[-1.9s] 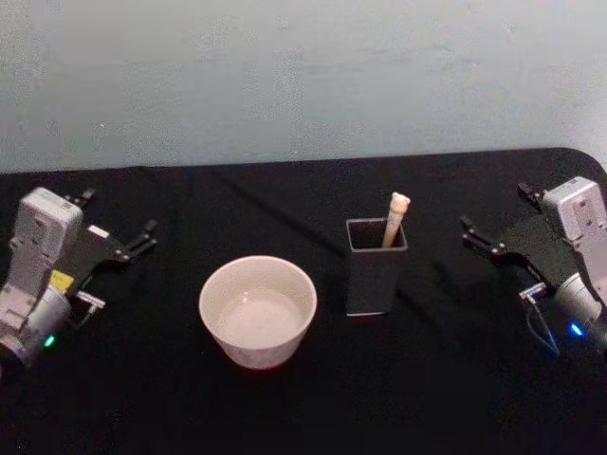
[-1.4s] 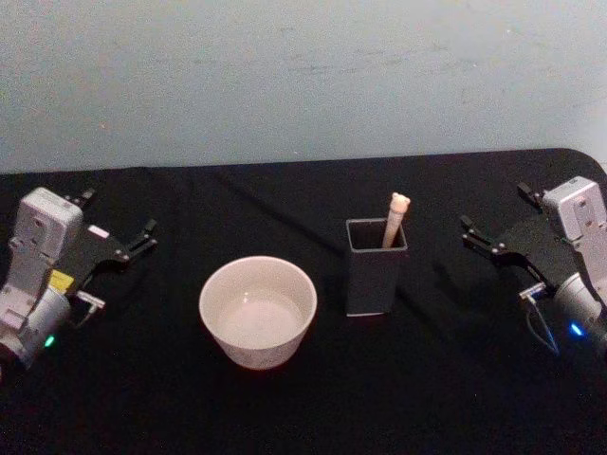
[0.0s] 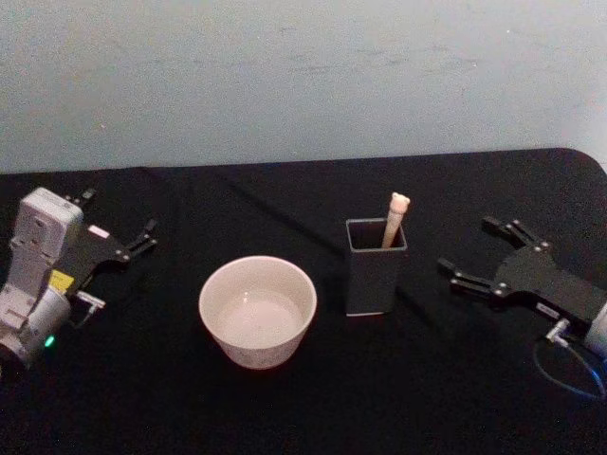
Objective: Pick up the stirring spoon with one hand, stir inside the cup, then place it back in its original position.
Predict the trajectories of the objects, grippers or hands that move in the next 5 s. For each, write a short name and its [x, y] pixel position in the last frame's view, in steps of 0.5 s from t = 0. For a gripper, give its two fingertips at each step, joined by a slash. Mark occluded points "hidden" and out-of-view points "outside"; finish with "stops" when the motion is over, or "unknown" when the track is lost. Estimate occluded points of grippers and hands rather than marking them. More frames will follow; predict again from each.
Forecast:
metal spoon with cream handle: [386, 250] [386, 250] [386, 250] [386, 250] [386, 250] [386, 250] [387, 250] [388, 250] [390, 244] [396, 212] [383, 182]
robot's right gripper: [444, 263]/[488, 223] [406, 240]/[449, 202] [383, 224]/[426, 190] [377, 221]/[420, 189] [378, 221]/[420, 189] [379, 219]/[418, 190] [388, 211]/[408, 197] [395, 208]/[405, 201] [398, 201]/[408, 195] [413, 166]/[423, 160] [423, 112]/[434, 106]

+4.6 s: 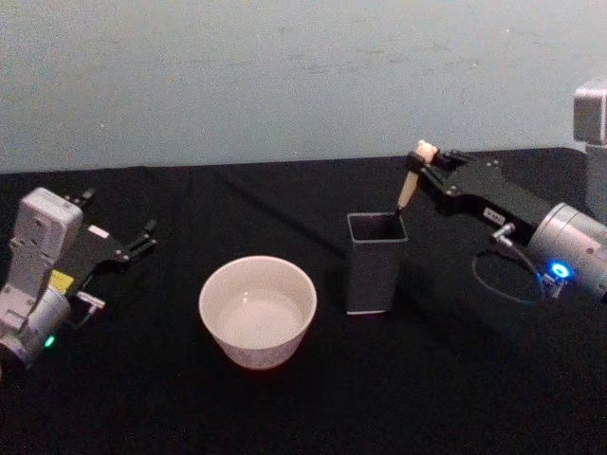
metal spoon with cream handle: [397, 206] [379, 176] [354, 162] [306, 217] [286, 265] [263, 294] [267, 283] [279, 264] [284, 255] [261, 286] [243, 278]
robot's right gripper: [416, 156]/[426, 151] [423, 101]/[433, 96] [369, 110]/[379, 105] [312, 164]/[322, 155] [286, 227]/[295, 216] [263, 258]/[271, 245] [232, 254]/[241, 242] [241, 207]/[250, 197] [291, 214]/[300, 204] [267, 262]/[275, 250] [227, 241]/[236, 230]

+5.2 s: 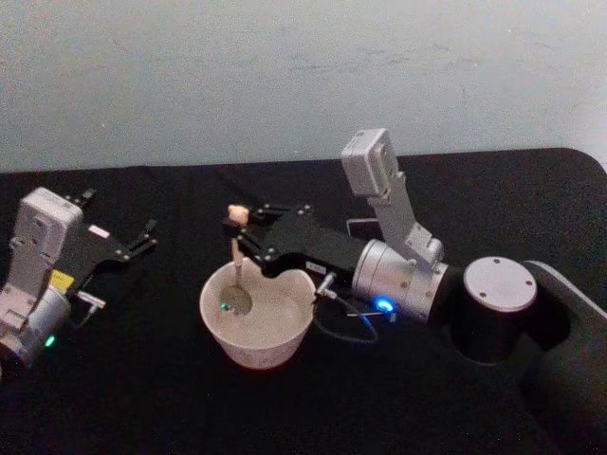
metal spoon with cream handle: [237, 264] [267, 275] [272, 288] [250, 282] [255, 265] [278, 280] [267, 297] [248, 286] [257, 271] [278, 267] [307, 232]
robot's right gripper: [231, 222]/[240, 212] [273, 214]/[282, 204] [273, 257]/[281, 245] [236, 247]/[244, 236] [253, 209]/[262, 199] [285, 228]/[293, 218] [266, 263]/[274, 252] [234, 252]/[243, 241] [260, 213]/[269, 204] [283, 231]/[292, 221] [298, 188]/[308, 181]

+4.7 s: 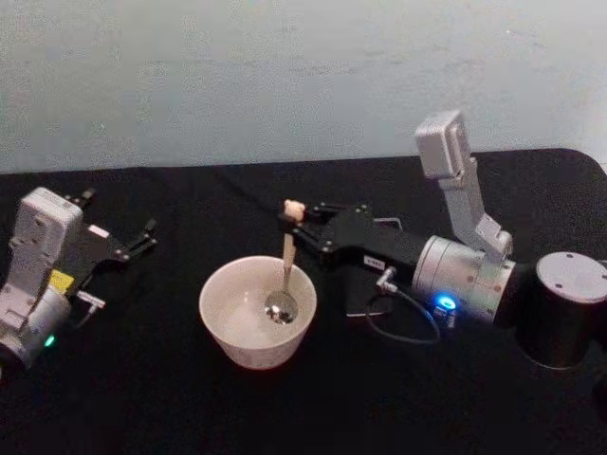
metal spoon with cream handle: [286, 265] [321, 210] [363, 175] [399, 180] [396, 211] [392, 235] [390, 247] [390, 248] [389, 249] stops
robot's right gripper: [286, 219]/[295, 210] [317, 157]/[327, 152] [388, 114]/[398, 111] [423, 124]/[432, 120] [410, 164]/[420, 160] [400, 192]/[410, 187] [396, 204]/[406, 199] [396, 203]/[406, 198] [391, 204]/[409, 195] [381, 209]/[419, 190] [387, 176]/[434, 157]

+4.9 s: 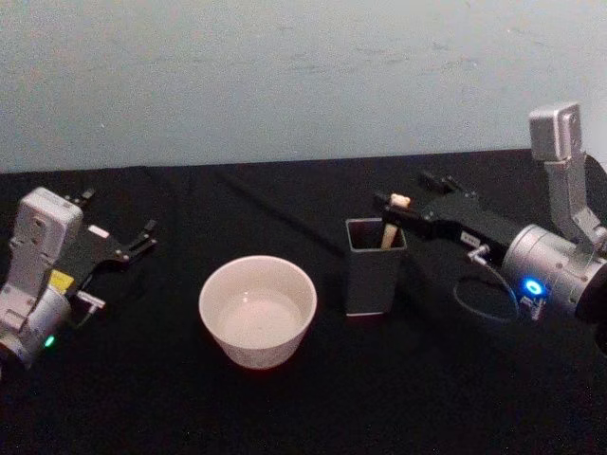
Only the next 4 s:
robot's right gripper: [381, 197]/[426, 176] [436, 116]/[497, 102] [451, 205]/[508, 186] [448, 215]/[503, 196] stops

